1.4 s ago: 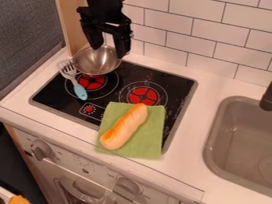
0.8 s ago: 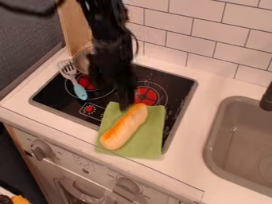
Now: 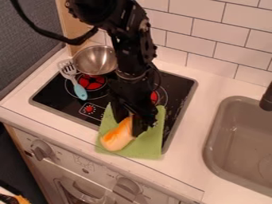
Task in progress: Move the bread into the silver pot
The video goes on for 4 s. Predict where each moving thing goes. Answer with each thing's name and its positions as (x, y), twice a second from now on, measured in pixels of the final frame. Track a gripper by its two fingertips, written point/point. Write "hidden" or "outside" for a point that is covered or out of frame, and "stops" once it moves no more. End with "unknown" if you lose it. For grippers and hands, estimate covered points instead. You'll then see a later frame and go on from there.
bread loaf: (125, 129) (127, 129) (128, 130) (128, 130) (128, 130) (124, 107) (118, 68) (111, 39) (103, 50)
black robot gripper: (122, 121)/(136, 135) (123, 101)/(133, 110) (124, 81)/(130, 85) (124, 95)/(137, 105) (124, 119)/(145, 137) (120, 100)/(139, 114) (113, 63)/(130, 72) (105, 35)/(121, 41) (93, 44)/(114, 51)

